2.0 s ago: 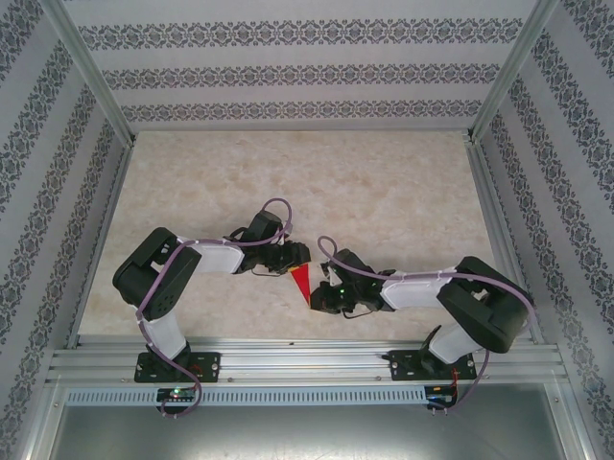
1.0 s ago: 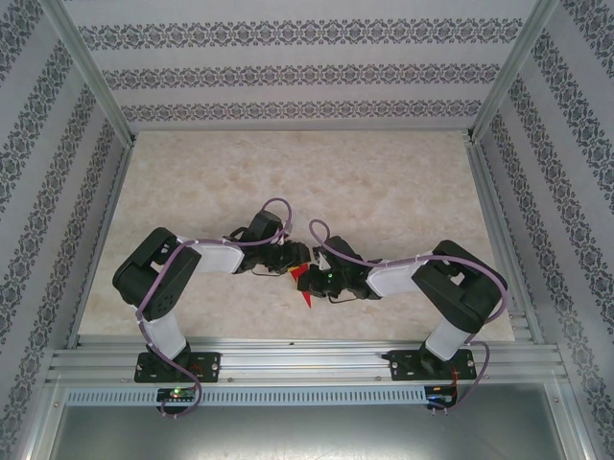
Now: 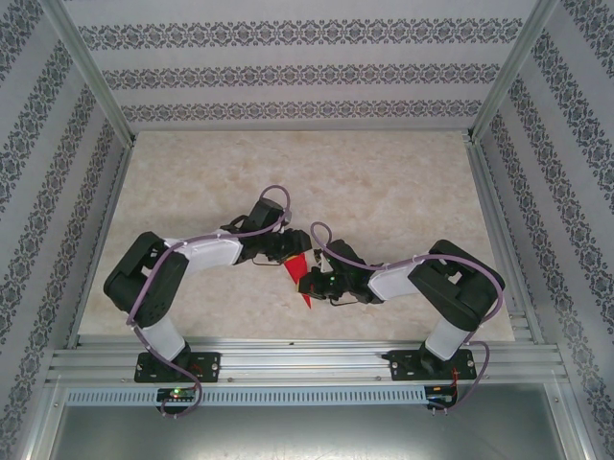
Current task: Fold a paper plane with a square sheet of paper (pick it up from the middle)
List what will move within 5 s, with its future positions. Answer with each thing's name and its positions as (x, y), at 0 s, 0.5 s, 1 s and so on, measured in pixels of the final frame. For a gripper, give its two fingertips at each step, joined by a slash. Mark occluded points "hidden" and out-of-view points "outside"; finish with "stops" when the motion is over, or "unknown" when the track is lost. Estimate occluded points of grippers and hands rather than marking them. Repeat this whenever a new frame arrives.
red folded paper plane: (297, 268) (295, 268) (290, 268) (288, 267) stops
robot's left gripper: (300, 253)/(311, 248) (290, 256)/(301, 250) (280, 252)/(290, 246) (266, 246)/(276, 240) (274, 234)/(283, 229) (278, 254)/(284, 251) (274, 251)/(280, 246) (264, 244)/(271, 238) (278, 241)/(285, 237) (277, 256)/(284, 252) (277, 256)/(283, 252)
robot's right gripper: (298, 290)/(298, 290) (297, 291)/(297, 291) (296, 290)/(296, 290) (295, 290)/(295, 290) (293, 291)/(293, 291) (293, 291)/(293, 291) (293, 291)/(293, 291) (293, 291)/(293, 291) (293, 291)/(293, 291) (295, 290)/(295, 290) (277, 272)/(277, 272)

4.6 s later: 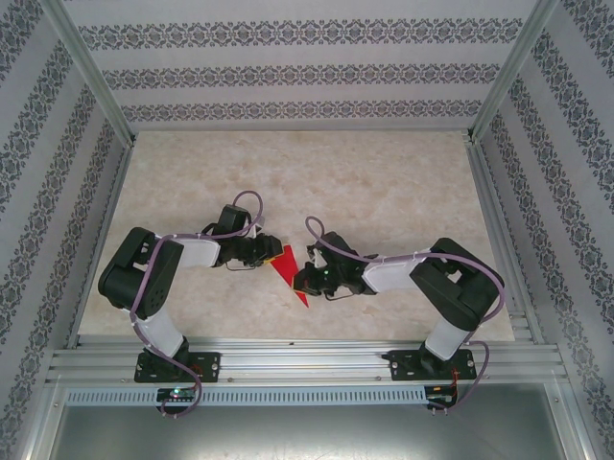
robot's left gripper: (277, 256)/(283, 252) (277, 256)/(283, 252) (278, 256)/(282, 253) (277, 256)/(280, 254) (277, 256)/(279, 255) (277, 256)/(279, 254) (277, 256)/(279, 254) (277, 256)/(279, 255) (276, 255)/(281, 252) (268, 242)/(291, 239) (272, 262)/(301, 263)
robot's right gripper: (293, 288)/(293, 288) (277, 275)/(277, 275) (277, 272)/(277, 272) (281, 277)/(281, 277) (298, 298)/(298, 298) (309, 308)/(309, 308) (283, 277)/(284, 277) (298, 294)/(299, 295) (316, 308)/(319, 308) (328, 278)/(340, 281) (324, 271)/(336, 275)

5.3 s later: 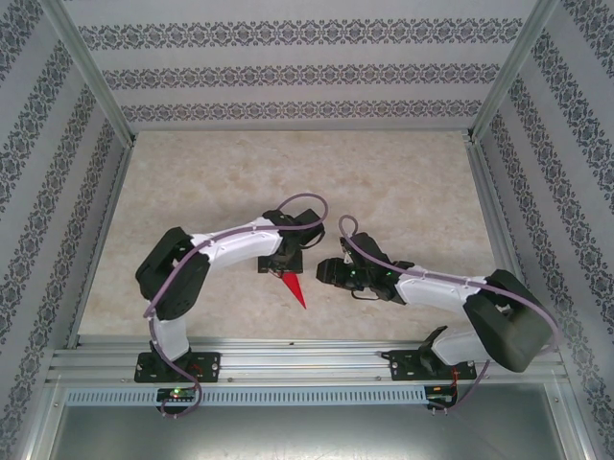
red folded paper plane: (284, 267) (283, 270) (283, 271) (282, 272) (282, 272) (293, 257) (306, 239) (311, 242) (310, 245) (310, 241) (310, 236)
robot's left gripper: (268, 268)/(290, 269) (263, 273)/(272, 272) (262, 274)/(269, 273) (263, 273)/(270, 272) (263, 273)/(271, 272) (266, 269)/(275, 268) (252, 258)/(263, 256) (237, 262)/(249, 258) stops
robot's right gripper: (318, 273)/(330, 276) (294, 276)/(306, 278) (289, 279)/(299, 281) (284, 283)/(294, 283) (284, 284)/(291, 285) (290, 285)/(291, 285) (309, 251)/(310, 251) (315, 255)/(317, 255) (314, 259)/(321, 258) (306, 250)/(318, 250) (306, 243)/(319, 244)

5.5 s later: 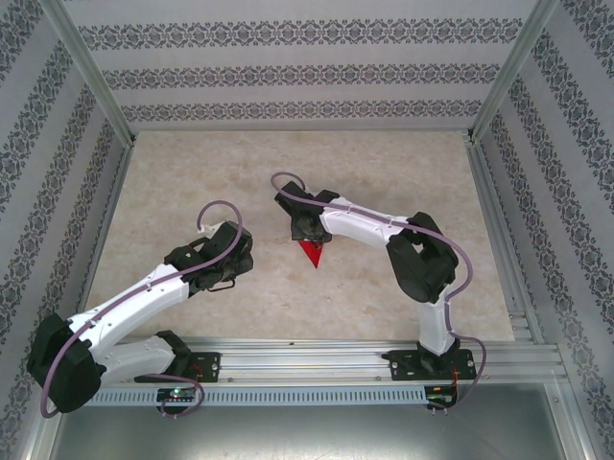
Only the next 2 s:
robot's left gripper: (233, 262)/(245, 257) (215, 252)/(240, 245) (157, 234)/(191, 223) (173, 221)/(206, 217) (176, 221)/(209, 219)
robot's right gripper: (304, 233)/(319, 234) (349, 202)/(375, 206) (413, 229)/(446, 235) (397, 218)/(429, 218) (404, 207)/(437, 211)

